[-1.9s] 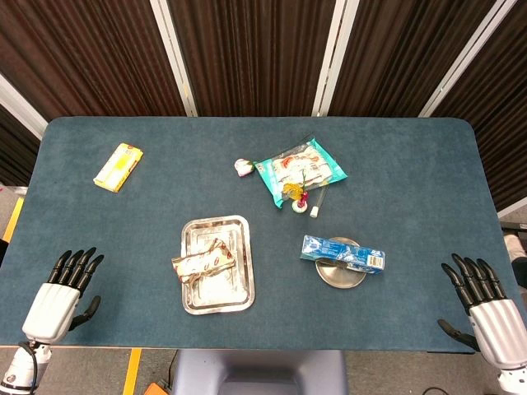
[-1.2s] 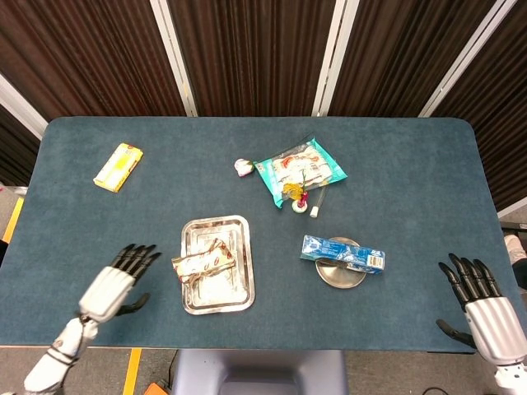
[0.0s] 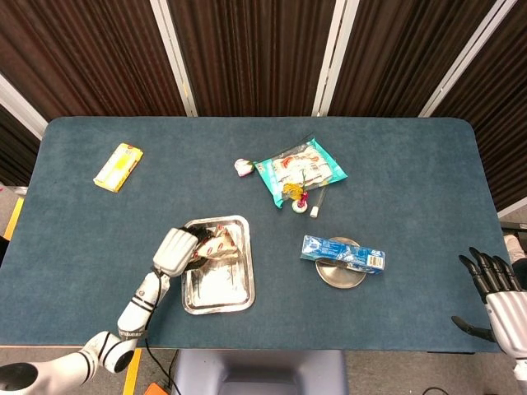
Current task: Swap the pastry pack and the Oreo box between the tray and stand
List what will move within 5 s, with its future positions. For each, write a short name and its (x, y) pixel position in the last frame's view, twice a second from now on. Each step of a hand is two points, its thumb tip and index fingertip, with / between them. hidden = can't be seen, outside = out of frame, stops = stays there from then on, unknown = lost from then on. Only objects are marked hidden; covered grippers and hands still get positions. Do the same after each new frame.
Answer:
gold and red pastry pack: (211, 247) (255, 214) (286, 222) (284, 225) (279, 227) stops
blue Oreo box: (343, 254) (343, 254) (343, 254) (343, 254) (343, 254) (343, 254) (341, 256) (330, 264) (301, 288) (289, 292) (287, 292)
left robot hand: (206, 260)/(213, 234) (248, 228)/(256, 202) (281, 233)/(290, 207) (279, 235)/(294, 198) (257, 248)/(273, 210) (188, 255)/(198, 214) (144, 259)/(146, 215) (132, 263)/(132, 218) (124, 265)/(123, 220) (117, 263)/(114, 218) (112, 259)/(108, 213)
right robot hand: (452, 318)/(459, 256) (454, 309)/(463, 247) (460, 299)/(473, 238) (456, 303)/(467, 241) (433, 304)/(437, 244) (392, 283)/(388, 225) (350, 275)/(346, 236) (335, 281)/(329, 247) (308, 301)/(299, 268) (317, 310)/(297, 261) (306, 277)/(286, 223)

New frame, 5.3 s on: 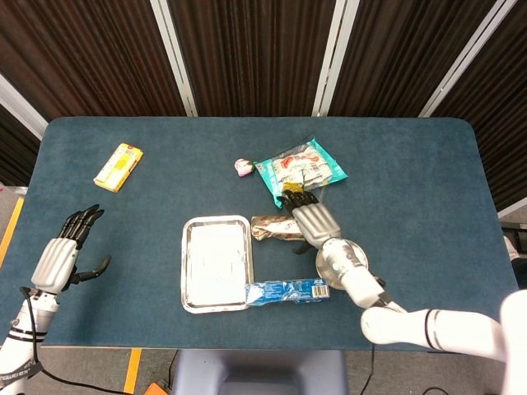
gold and red pastry pack: (278, 227) (278, 227) (276, 228) (304, 237) (340, 248) (336, 253) stops
blue Oreo box: (287, 292) (287, 292) (287, 292) (287, 292) (287, 292) (287, 292) (287, 292) (289, 291) (292, 288) (268, 270) (220, 251)
left robot hand: (110, 256)/(104, 211) (102, 250)/(95, 205) (106, 251)/(99, 206) (123, 263)/(121, 217) (143, 279)/(147, 234) (166, 301)/(178, 257) (220, 316)/(240, 276) (259, 311)/(280, 274) (275, 301)/(291, 270) (252, 285)/(263, 259) (208, 268)/(217, 236)
right robot hand: (295, 251)/(278, 197) (272, 242)/(259, 198) (271, 239)/(265, 207) (301, 249)/(295, 216) (336, 263)/(329, 223) (361, 274)/(355, 219) (423, 288)/(433, 226) (451, 294)/(468, 230) (455, 292)/(472, 228) (448, 295)/(461, 232) (439, 301)/(450, 237)

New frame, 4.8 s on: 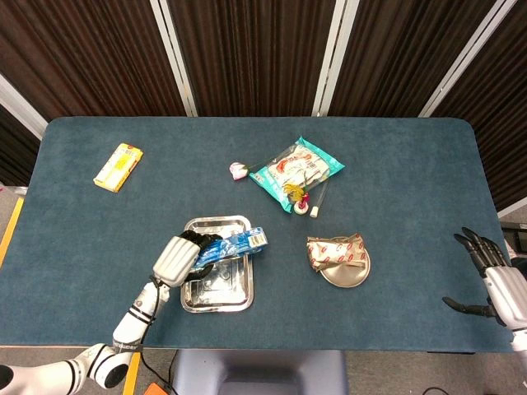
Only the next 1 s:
blue Oreo box: (226, 249) (211, 254) (211, 254)
left robot hand: (212, 265)/(221, 239) (201, 272)/(210, 232) (137, 289)/(137, 244)
right robot hand: (442, 299)/(455, 235) (435, 304)/(443, 239) (436, 306)/(443, 244)

